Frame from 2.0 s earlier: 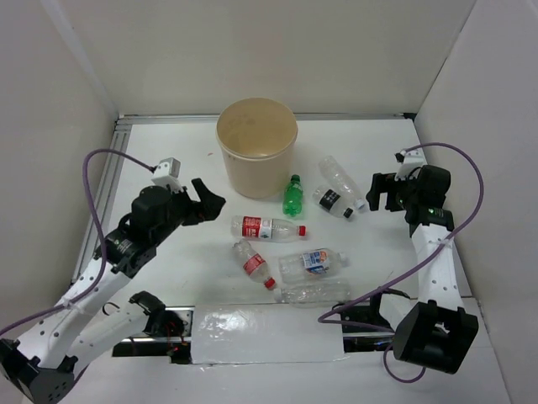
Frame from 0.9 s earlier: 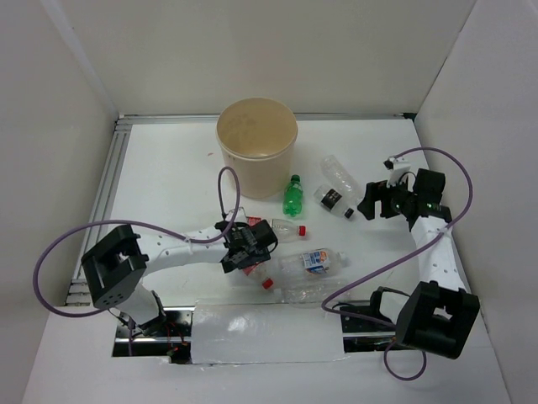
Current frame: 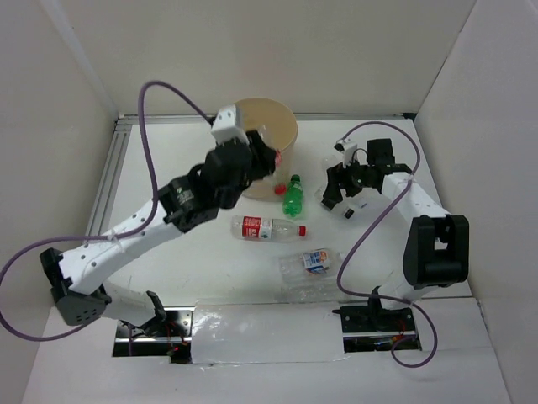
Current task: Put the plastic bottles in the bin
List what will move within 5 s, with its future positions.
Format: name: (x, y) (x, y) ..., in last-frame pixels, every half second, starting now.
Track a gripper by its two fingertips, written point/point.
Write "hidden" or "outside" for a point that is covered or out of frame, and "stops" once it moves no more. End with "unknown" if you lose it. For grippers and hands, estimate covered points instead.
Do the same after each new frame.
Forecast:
small red-label bottle: (271, 162) (253, 123) hidden hidden hidden hidden hidden hidden hidden hidden hidden
large red-label bottle: (267, 228) (267, 228) (267, 228) (267, 228) (267, 228) (269, 226) (277, 207) (275, 112) (266, 147) stops
black-label bottle: (334, 202) (334, 202) (333, 205) (338, 128) (282, 109) hidden hidden hidden hidden hidden hidden
clear unlabelled bottle: (343, 181) (343, 181) (343, 181) (343, 181) (343, 181) (343, 181) (343, 181) (343, 181) (344, 175) (344, 160) (282, 90)
robot's left gripper: (258, 153)/(274, 150) (233, 110)/(255, 104) (252, 156)/(281, 170) (252, 213)/(268, 238) (262, 209)/(272, 235) (261, 214)/(268, 234) (276, 204)/(279, 210) (274, 106)/(281, 110) (257, 116)/(285, 134) (304, 234)/(310, 265) (303, 242)/(310, 271)
robot's right gripper: (324, 196)/(339, 186) (319, 200)/(335, 189) (324, 204)/(330, 199) (332, 130)/(341, 122) (266, 118)/(270, 108) (282, 121)/(298, 102) (342, 170)/(361, 162) (342, 182)/(361, 176) (334, 192)/(352, 186) (342, 171)/(351, 166) (278, 115)/(283, 103)

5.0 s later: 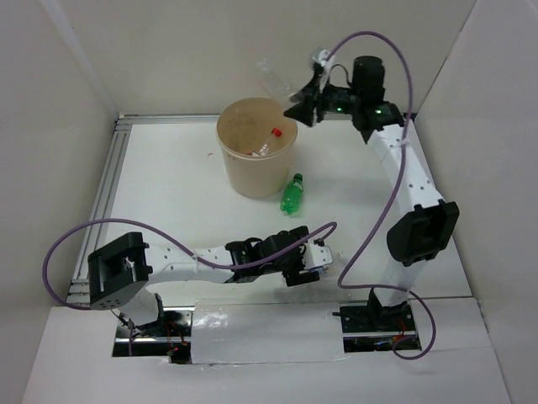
clear unlabelled bottle: (283, 88) (251, 144) (248, 146) (248, 146) hidden hidden hidden hidden hidden hidden hidden
blue-and-orange-label bottle: (312, 263) (311, 263) (312, 231) (279, 122) (256, 124) (251, 137) (246, 137) (247, 136) (247, 136) (246, 142) (246, 142)
clear bottle with blue-and-white cap: (313, 292) (313, 292) (313, 292) (313, 292) (313, 292) (311, 287) (315, 245) (336, 143) (268, 99) (255, 131) (255, 134)
robot's left gripper: (303, 242)/(309, 272) (300, 246)/(307, 273) (301, 239)/(307, 255) (265, 122)/(282, 131) (236, 111)/(262, 118) (220, 140)/(252, 153) (217, 203)/(245, 217) (228, 227)/(253, 241) (230, 237)/(254, 249) (225, 239)/(250, 250) (225, 240)/(251, 250)
robot's right gripper: (284, 113)/(289, 100) (263, 132)/(273, 112) (373, 123)/(384, 116) (356, 196)/(363, 182) (314, 264)/(307, 237) (311, 294)/(300, 269) (302, 274)/(301, 266) (325, 151)/(333, 136) (255, 107)/(261, 92) (289, 100)/(300, 80) (301, 178)/(317, 169)

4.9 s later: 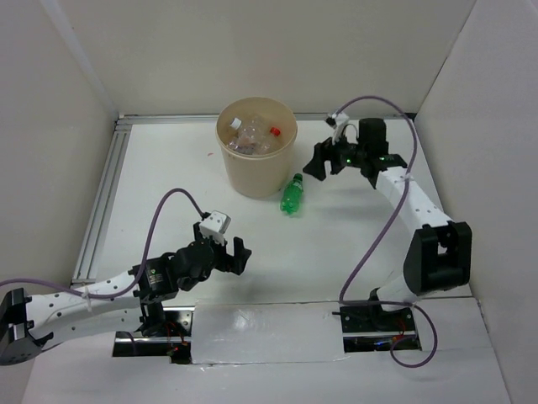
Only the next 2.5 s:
green bottle: (292, 194) (292, 194) (298, 194) (310, 129) (281, 108) (277, 135)
robot's right gripper: (304, 169)/(320, 157) (294, 190)/(312, 197) (288, 195)/(302, 201) (319, 152)/(332, 153) (260, 102)/(274, 94) (271, 111)/(295, 99)

